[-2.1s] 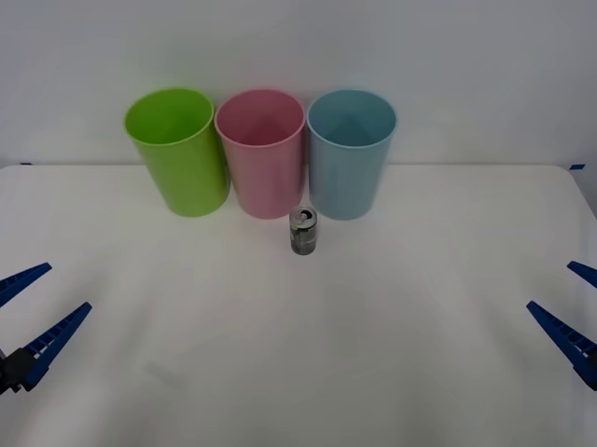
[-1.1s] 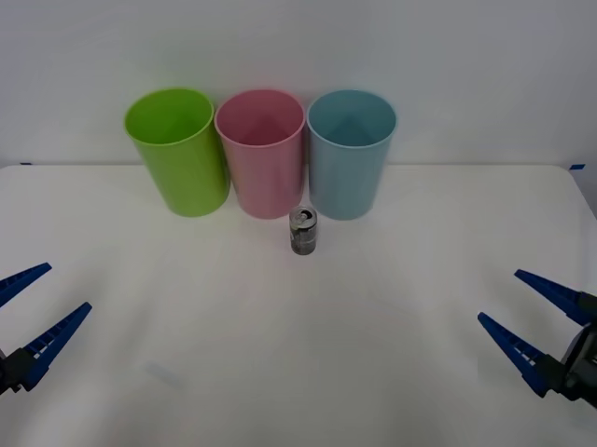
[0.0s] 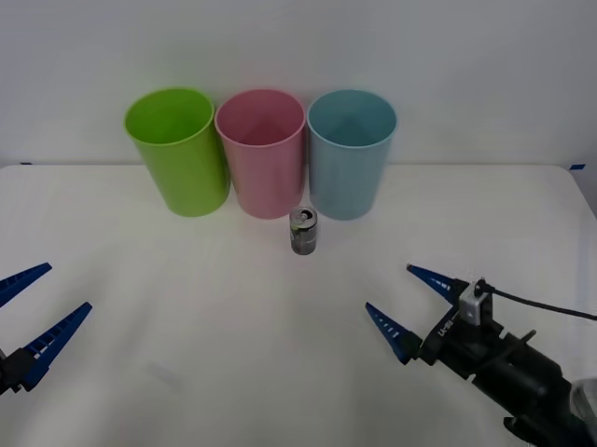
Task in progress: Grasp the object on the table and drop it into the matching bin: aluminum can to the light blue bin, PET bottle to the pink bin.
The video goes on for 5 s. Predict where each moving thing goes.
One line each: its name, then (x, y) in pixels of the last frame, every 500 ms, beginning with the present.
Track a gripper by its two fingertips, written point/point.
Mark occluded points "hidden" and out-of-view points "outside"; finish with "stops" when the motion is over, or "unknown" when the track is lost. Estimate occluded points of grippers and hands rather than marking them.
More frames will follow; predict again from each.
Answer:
black aluminum soda can: (303, 230) (303, 230) (303, 230) (303, 230) (303, 230) (303, 230) (303, 230) (304, 230) (304, 229) (302, 227) (332, 228)
robot's right gripper: (371, 303)/(409, 268) (334, 291)/(374, 259) (313, 275)/(354, 246) (304, 257)/(345, 232) (298, 245)/(339, 221) (287, 242)/(327, 218) (284, 238)/(325, 214) (292, 234)/(318, 219) (303, 228)/(303, 228) (293, 226)/(293, 225) (330, 232)/(331, 231)

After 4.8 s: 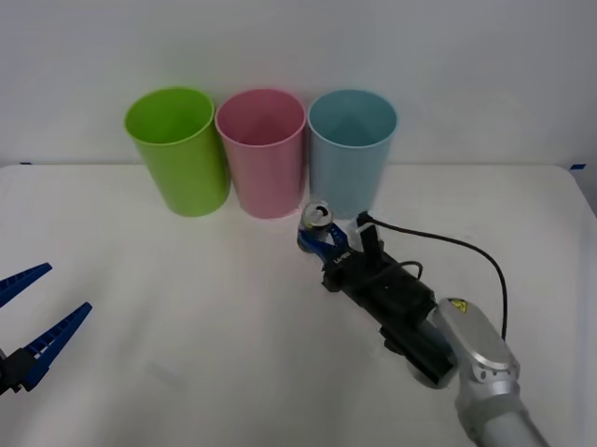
black aluminum soda can: (314, 227) (357, 230) (375, 181) (392, 129) (394, 93) (381, 77) (364, 92) (344, 142) hidden hidden hidden
robot's right gripper: (311, 226)/(312, 226) (353, 229)/(354, 228) (383, 186)/(384, 186) (391, 125)/(392, 125) (389, 89)/(389, 89) (373, 72)/(374, 72) (363, 73)/(367, 72) (341, 82)/(387, 65) (354, 99)/(405, 75) (387, 151)/(435, 120) (425, 218)/(473, 178)

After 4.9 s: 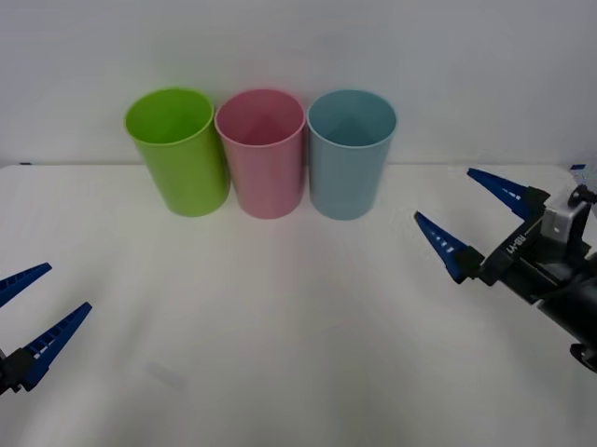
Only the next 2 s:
robot's right gripper: (420, 210)/(468, 171) (459, 279)/(507, 232) (490, 331)/(537, 284) (509, 364)/(551, 318) (511, 369)/(553, 323)

